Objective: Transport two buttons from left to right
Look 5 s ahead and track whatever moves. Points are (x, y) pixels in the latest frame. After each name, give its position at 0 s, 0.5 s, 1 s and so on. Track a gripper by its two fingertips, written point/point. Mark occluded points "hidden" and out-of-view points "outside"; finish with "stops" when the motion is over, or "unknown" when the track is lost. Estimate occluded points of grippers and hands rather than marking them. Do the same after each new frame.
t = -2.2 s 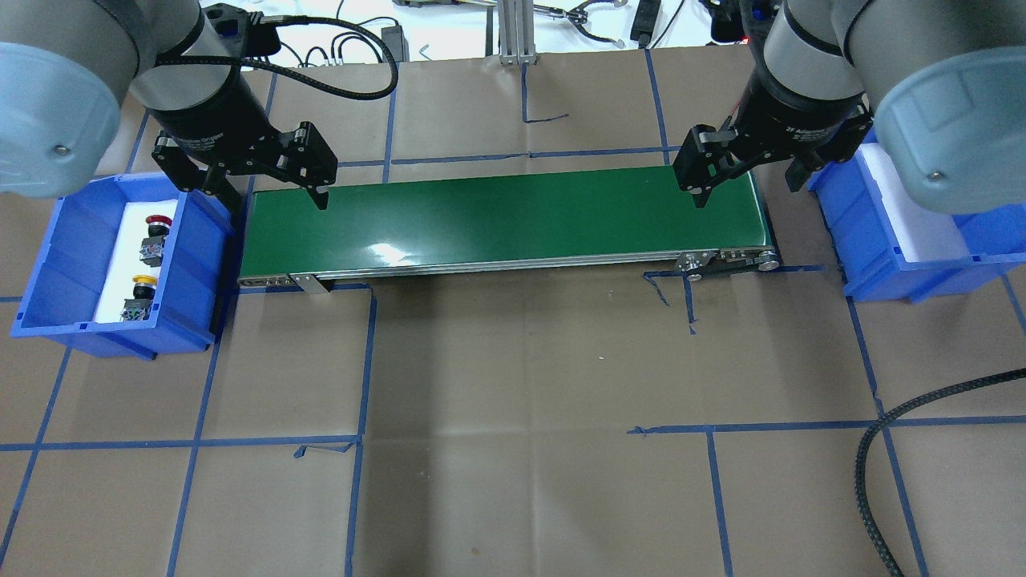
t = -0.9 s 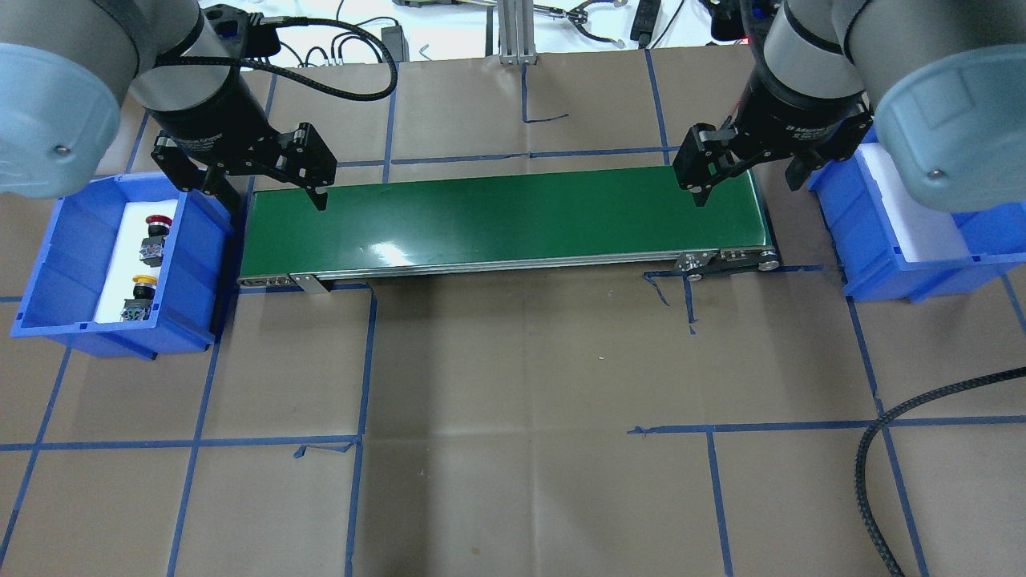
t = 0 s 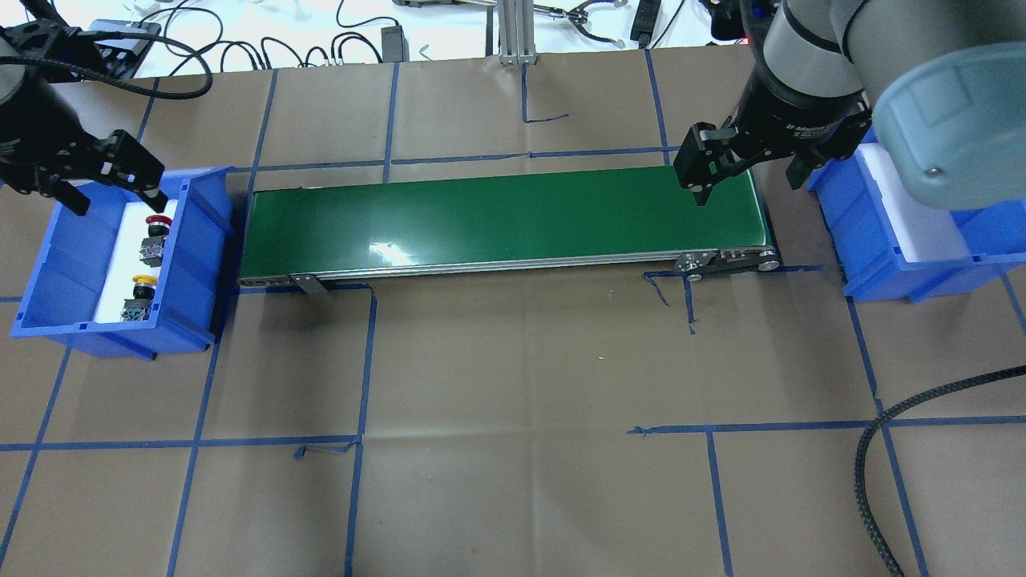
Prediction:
yellow-capped push button: (139, 297) (139, 297) (139, 297) (139, 297) (139, 297) (139, 297) (138, 297) (136, 298) (130, 294) (110, 280) (91, 265)
robot's left gripper: (89, 209)/(161, 206) (16, 219)/(83, 218) (29, 232)/(92, 231) (64, 249)/(124, 249) (99, 275)/(156, 275) (112, 284)/(167, 284) (120, 290)/(174, 290) (121, 294)/(173, 293) (124, 301)/(149, 300) (121, 285)/(144, 284) (86, 255)/(111, 253)
robot's right gripper: (701, 196)/(787, 182) (703, 192)/(789, 178) (703, 192)/(790, 178) (704, 191)/(791, 177) (704, 190)/(791, 176) (705, 190)/(792, 176) (705, 190)/(792, 176) (705, 188)/(792, 174) (706, 176)/(794, 162) stops

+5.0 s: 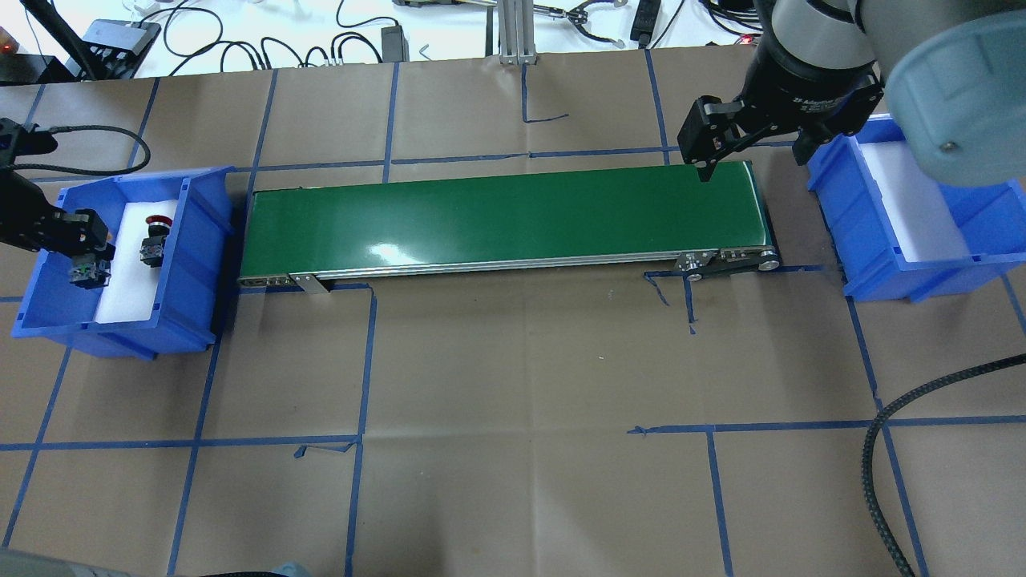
yellow-capped push button: (90, 264) (148, 238) (207, 211) (266, 203) (311, 216) (320, 220) (335, 220) (352, 217) (368, 215) (383, 214) (398, 213)
robot's left gripper: (84, 254)/(109, 252) (85, 201)/(112, 200) (177, 175)/(204, 176) (270, 192)/(295, 194) (307, 210)/(330, 212) (307, 209)/(331, 211) (264, 172)/(323, 176) (214, 133)/(279, 136) (132, 135)/(194, 136) (62, 150)/(119, 153) (69, 175)/(125, 177)

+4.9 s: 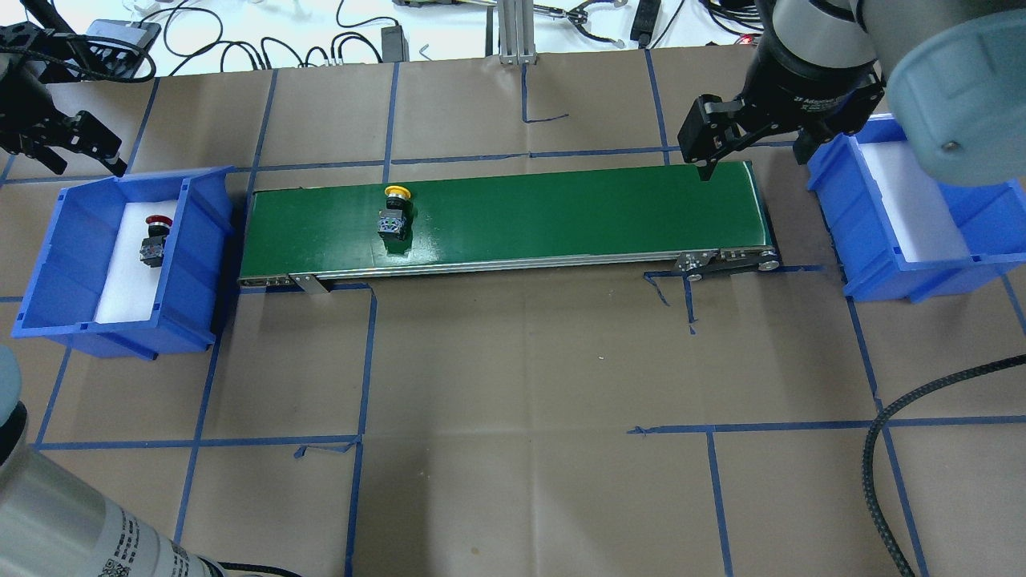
yellow-capped push button: (394, 213) (410, 212) (420, 212) (437, 210) (452, 208) (462, 208) (473, 208) (491, 207) (504, 205) (516, 205) (531, 203)
red-capped push button: (156, 239) (156, 239) (156, 239) (156, 239) (156, 239) (154, 240) (149, 238) (132, 223) (93, 200) (116, 189) (194, 191)
robot's left gripper: (63, 169)/(119, 171) (89, 192)/(144, 194) (111, 217)/(164, 218) (132, 236)/(184, 238) (134, 232)/(185, 234) (140, 231)/(179, 233) (155, 225)/(173, 225) (131, 209)/(150, 210) (85, 181)/(107, 181) (161, 156)/(184, 155) (239, 164)/(261, 163)
robot's right gripper: (705, 171)/(794, 157) (705, 171)/(793, 157) (705, 171)/(793, 157) (705, 172)/(794, 158) (706, 171)/(794, 158) (705, 173)/(793, 159) (702, 176)/(790, 162) (702, 178)/(789, 165) (700, 180)/(787, 167) (693, 190)/(776, 177) (664, 186)/(737, 179)

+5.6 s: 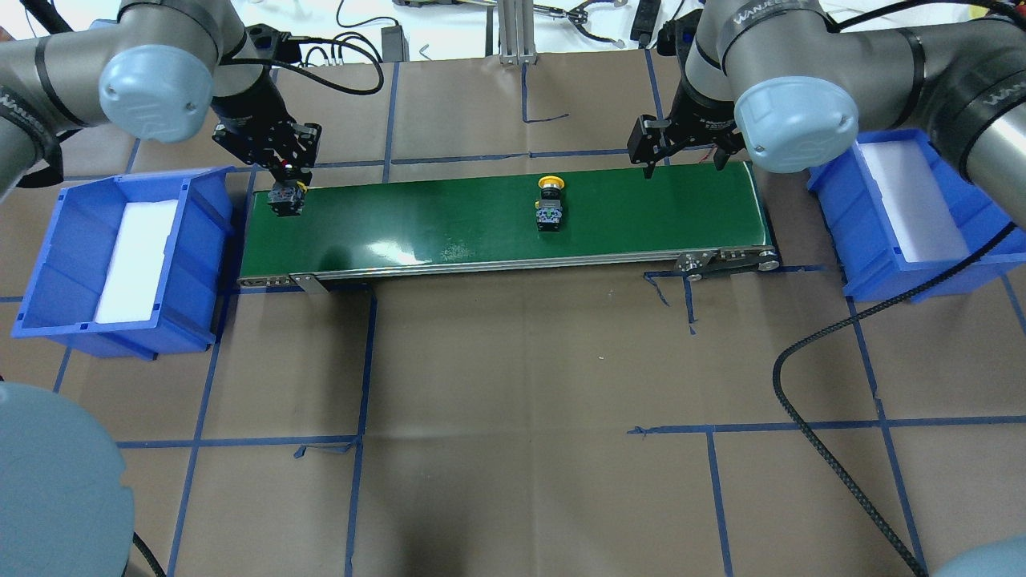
yellow-capped push button: (550, 202) (564, 201) (579, 200) (590, 200) (599, 199) (624, 199) (638, 199) (652, 198) (673, 191) (699, 178) (841, 151)
red-capped push button: (287, 194) (297, 205) (308, 216) (319, 219) (330, 216) (353, 216) (367, 215) (380, 215) (394, 214) (409, 213) (424, 211)
robot's left gripper: (286, 179)/(307, 180) (299, 188)/(318, 190) (306, 202)/(325, 204) (297, 200)/(331, 201) (260, 174)/(321, 173) (240, 181)/(312, 176) (260, 209)/(336, 204) (253, 207)/(330, 203) stops
robot's right gripper: (649, 170)/(715, 164) (647, 176)/(711, 169) (643, 187)/(705, 181) (636, 186)/(697, 183) (625, 180)/(685, 180) (622, 174)/(681, 175) (621, 197)/(679, 199) (628, 202)/(681, 204) (649, 195)/(674, 196) (675, 181)/(700, 181) (827, 142)/(856, 140)

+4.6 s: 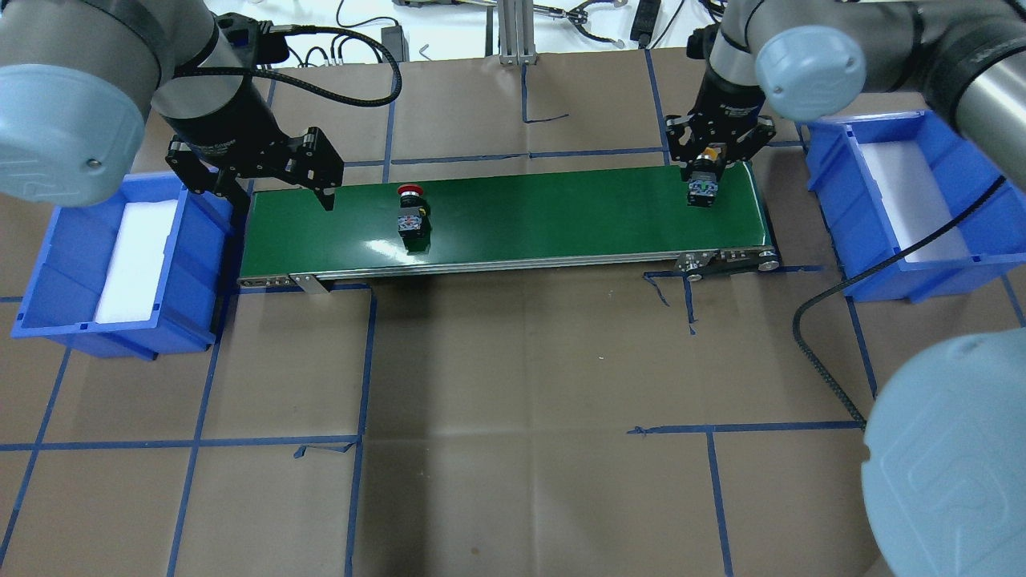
yellow-capped push button: (704, 176) (872, 149) (948, 158) (940, 192) (927, 220) (916, 235) stops
red-capped push button: (412, 213) (426, 211) (441, 210) (455, 209) (469, 208) (483, 207) (498, 206) (514, 205) (528, 203) (543, 202) (558, 202)
robot's right gripper: (690, 174)/(717, 175) (862, 139)/(892, 136) (951, 153)/(979, 149) (928, 189)/(952, 185) (906, 227)/(927, 223) (898, 244)/(919, 240) (895, 239)/(930, 232) (923, 185)/(981, 174) (932, 100)/(1005, 93) (810, 102)/(883, 101) (721, 112)/(796, 112)

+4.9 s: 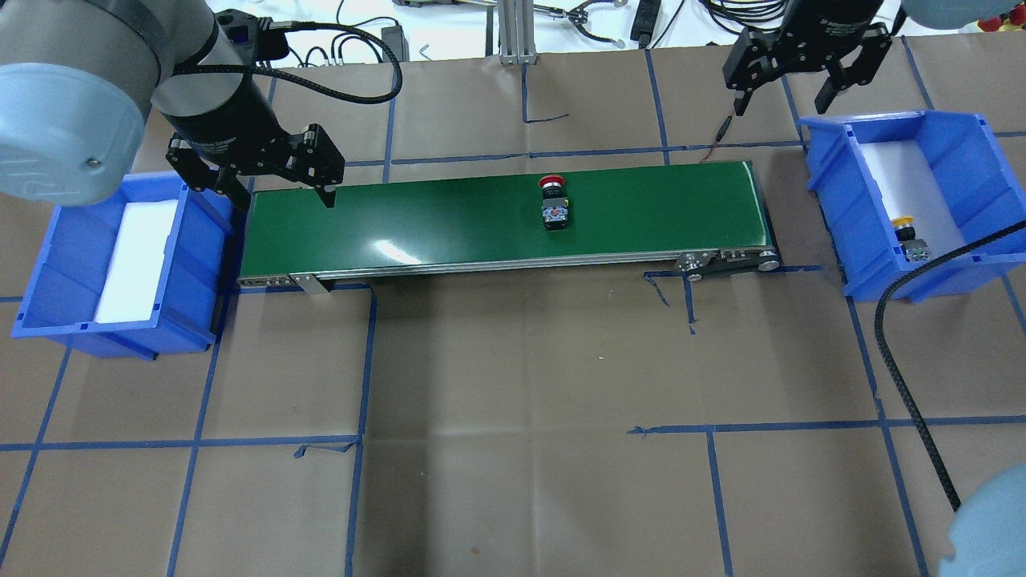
red-capped push button: (555, 202) (569, 201) (583, 200) (598, 199) (613, 198) (627, 197) (643, 197) (657, 197) (664, 192) (749, 166) (952, 141)
robot's right gripper: (739, 109)/(814, 109) (683, 118)/(758, 118) (665, 132)/(737, 132) (655, 152)/(723, 152) (643, 174)/(706, 177) (628, 175)/(687, 181) (622, 187)/(678, 193) (630, 200)/(672, 203) (669, 188)/(696, 187) (813, 160)/(844, 159) (938, 145)/(968, 142)

